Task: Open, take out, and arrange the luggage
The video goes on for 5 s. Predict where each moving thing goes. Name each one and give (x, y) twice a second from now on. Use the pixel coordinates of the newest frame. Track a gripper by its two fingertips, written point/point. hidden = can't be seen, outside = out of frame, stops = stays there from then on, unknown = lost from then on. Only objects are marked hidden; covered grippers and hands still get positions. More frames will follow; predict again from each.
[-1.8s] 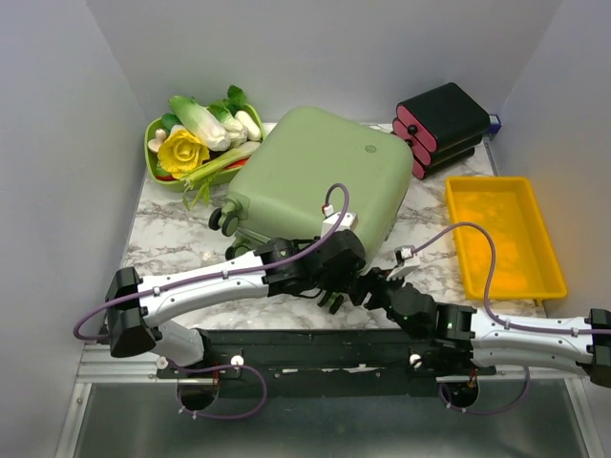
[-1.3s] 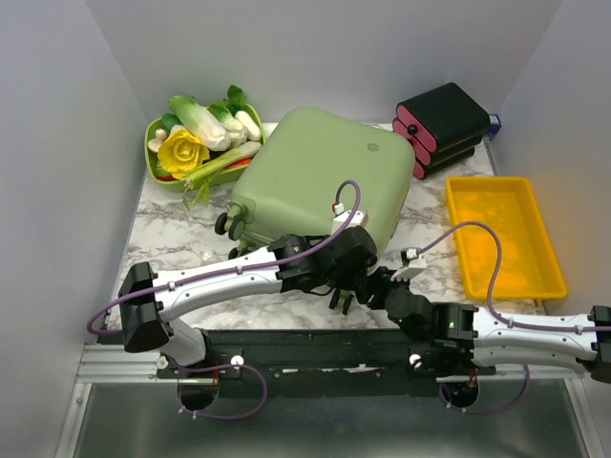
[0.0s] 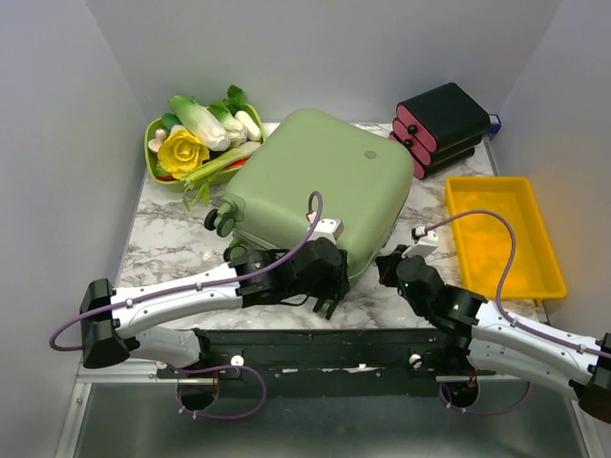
green hard-shell suitcase: (315, 198) (314, 205) (313, 212) (313, 213) (313, 213) (316, 211) (325, 203) (316, 210) stops
robot's left gripper: (331, 283)/(349, 288) (311, 302)/(327, 307) (301, 307)/(318, 312) (257, 290)/(287, 284) (239, 260)/(268, 246) (245, 234)/(272, 218) (253, 183)/(283, 174) (290, 146)/(318, 144) (242, 179)/(273, 169) (199, 252)/(222, 226) (208, 248)/(221, 219)
robot's right gripper: (380, 256)/(380, 256) (416, 217)/(416, 217) (416, 206)/(432, 205) (413, 176)/(443, 173) (378, 168)/(399, 167) (376, 176)/(395, 172) (389, 210)/(410, 204) (369, 244)/(390, 234) (389, 249)/(413, 244) (392, 254)/(416, 252) (391, 256)/(415, 255)

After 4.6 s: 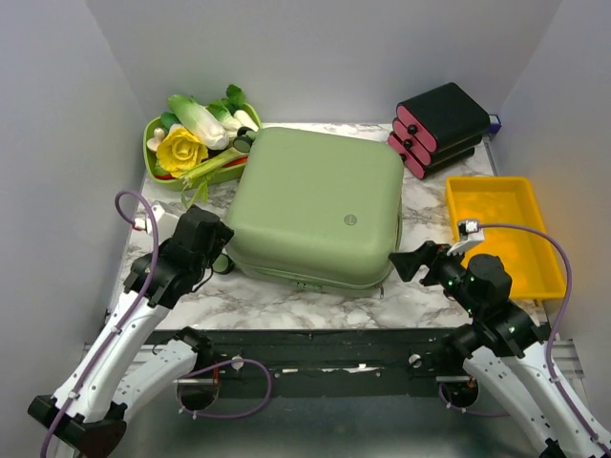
green hard-shell suitcase: (314, 211) (314, 211) (313, 211) (314, 211) (315, 211) (315, 212) (314, 213) (315, 207) (315, 202) (316, 197) (316, 193)
green tray of toy vegetables: (201, 142) (201, 142) (201, 141) (201, 141) (201, 141) (201, 141) (201, 141) (197, 140) (193, 139) stops
robot's left gripper: (204, 254)/(225, 228) (208, 247)/(221, 218) (213, 228)/(217, 216) (210, 215)/(216, 200) (212, 207)/(219, 193) (211, 210)/(218, 196) (207, 214)/(214, 199) (211, 216)/(219, 201) (209, 215)/(217, 199) (211, 215)/(220, 199) (215, 213)/(224, 196)
robot's right gripper: (392, 254)/(416, 253) (390, 257)/(414, 255) (384, 277)/(405, 273) (371, 293)/(387, 287) (352, 316)/(367, 307) (349, 308)/(356, 306) (357, 305)/(357, 305) (390, 282)/(390, 282) (397, 261)/(397, 261) (405, 242)/(405, 242) (408, 220)/(408, 220)

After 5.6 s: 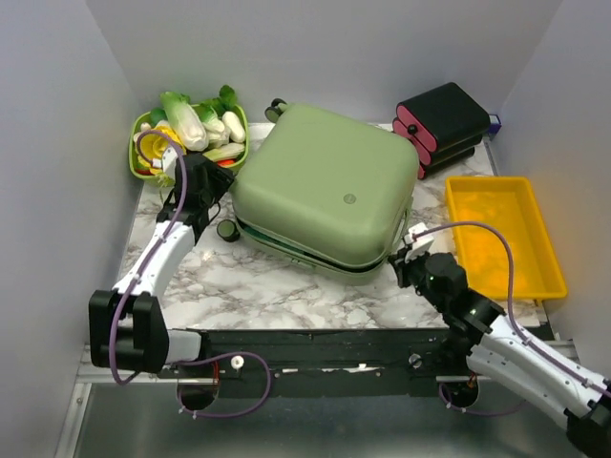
green hard-shell suitcase: (324, 194) (322, 201) (320, 200) (319, 200) (319, 200) (319, 200) (319, 200) (318, 200) (312, 198) (307, 195) (302, 193)
robot's left gripper: (219, 185)/(231, 171) (211, 180)/(235, 161) (221, 255)/(239, 233) (245, 270)/(260, 249) (253, 272)/(271, 253) (261, 259)/(261, 259) (259, 259)/(259, 259) (255, 259)/(255, 259) (253, 256)/(253, 256) (249, 253)/(249, 253) (249, 252)/(249, 252)
robot's right gripper: (388, 256)/(388, 256) (341, 288)/(341, 288) (332, 288)/(332, 288) (328, 288)/(328, 288) (328, 288)/(328, 288) (335, 286)/(335, 286) (383, 255)/(383, 255) (415, 234)/(415, 234) (411, 214)/(411, 214) (396, 196)/(396, 196) (382, 179)/(382, 179)

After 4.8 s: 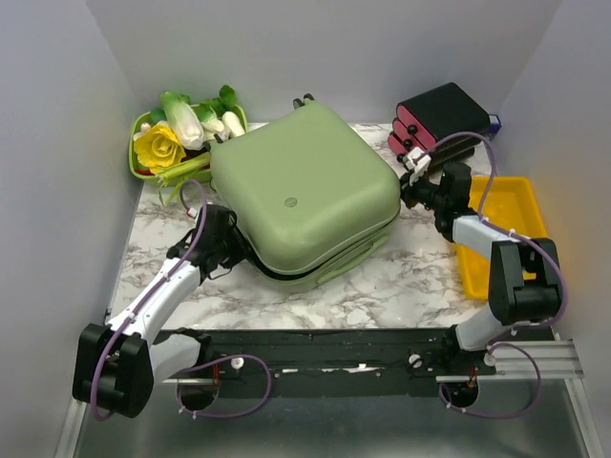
green hard-shell suitcase: (304, 194) (300, 192) (304, 192) (315, 195) (326, 197) (334, 196) (343, 193) (349, 185) (355, 177) (359, 166) (364, 154)
robot's left gripper: (249, 253)/(249, 253) (248, 252)/(248, 252) (249, 251)/(249, 251) (257, 253)/(257, 253) (286, 279)/(308, 265) (286, 277)/(310, 266) (299, 242)/(328, 237) (319, 204)/(350, 201) (335, 169)/(368, 167) (335, 167)/(368, 166) (303, 175)/(336, 173)
robot's right gripper: (388, 184)/(388, 184) (379, 176)/(382, 172) (389, 173)/(412, 151) (405, 187)/(436, 165) (407, 211)/(436, 193) (403, 221)/(430, 203) (401, 230)/(426, 209) (410, 239)/(437, 201) (421, 188)/(453, 157) (434, 142)/(468, 123) (448, 120)/(479, 111)

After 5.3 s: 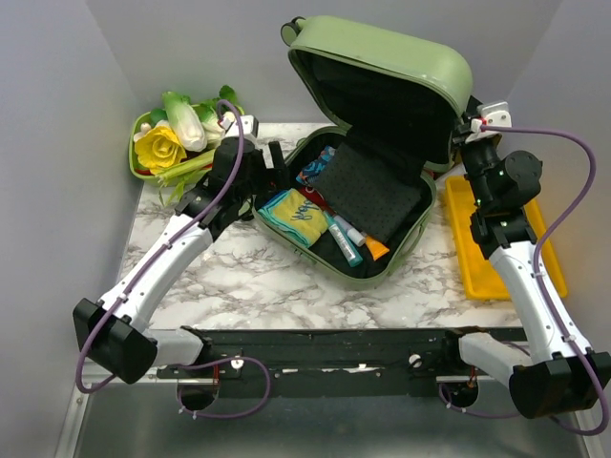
green hard-shell suitcase: (366, 151) (366, 151) (366, 153) (358, 162) (327, 189) (298, 198) (301, 189) (299, 186) (298, 186) (297, 186) (292, 178)
robot's left gripper: (255, 173)/(288, 170) (259, 168)/(289, 171) (271, 175)/(292, 178) (271, 193)/(271, 193) (247, 243)/(247, 243) (235, 271)/(235, 271) (279, 284)/(308, 278) (310, 214)/(349, 232) (268, 123)/(301, 154) (252, 108)/(265, 125) (252, 104)/(252, 104)
robot's right gripper: (455, 114)/(461, 112) (463, 108)/(463, 108) (462, 114)/(462, 114) (456, 119)/(456, 119) (420, 127)/(420, 127) (383, 118)/(383, 118) (371, 98)/(371, 98) (368, 93)/(368, 93) (366, 94)/(366, 94) (363, 97)/(363, 97) (370, 130)/(401, 121)

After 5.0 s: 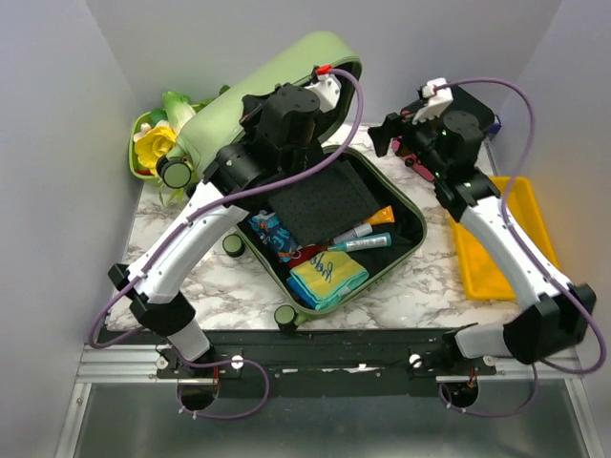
green hard-shell suitcase: (292, 178) (289, 178) (285, 177) (282, 179) (272, 190) (244, 198) (212, 205) (179, 214) (167, 212) (158, 210) (162, 210)
robot's left gripper: (252, 104)/(252, 104) (240, 110)/(240, 110) (233, 117)/(233, 117) (227, 125)/(227, 125) (190, 148)/(190, 148) (143, 162)/(143, 162) (82, 193)/(82, 193) (54, 190)/(54, 190) (35, 180)/(52, 174) (44, 160)/(88, 134) (83, 135)/(127, 114)
robot's right gripper: (369, 129)/(400, 120) (380, 252)/(408, 253) (382, 239)/(411, 244) (389, 254)/(410, 259) (402, 243)/(402, 243) (392, 223)/(392, 223) (356, 217)/(356, 217) (332, 220)/(332, 220) (315, 229)/(315, 229) (313, 230)/(314, 230) (291, 254)/(311, 244)

